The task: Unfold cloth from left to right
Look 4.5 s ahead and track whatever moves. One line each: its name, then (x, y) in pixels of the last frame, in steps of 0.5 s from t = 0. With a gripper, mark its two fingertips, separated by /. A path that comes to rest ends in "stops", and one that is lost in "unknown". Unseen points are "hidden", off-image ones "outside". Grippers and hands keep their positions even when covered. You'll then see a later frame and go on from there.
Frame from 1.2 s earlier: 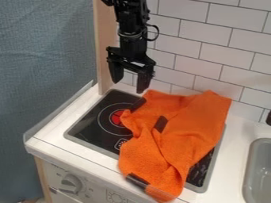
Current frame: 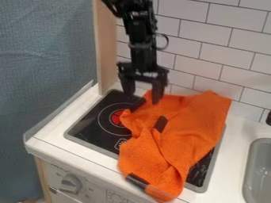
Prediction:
orange cloth: (170, 138) (170, 138) (170, 138) (169, 138) (169, 138) (169, 138) (169, 139) (172, 141) (178, 144) (183, 147)
black robot gripper: (129, 95)/(155, 104) (139, 109)/(164, 118) (146, 120)/(170, 128) (150, 123)/(165, 128) (156, 129)/(159, 130) (170, 124)/(173, 125) (185, 119)/(188, 120) (209, 126)/(211, 127) (238, 141)/(241, 142) (245, 162)/(248, 164)

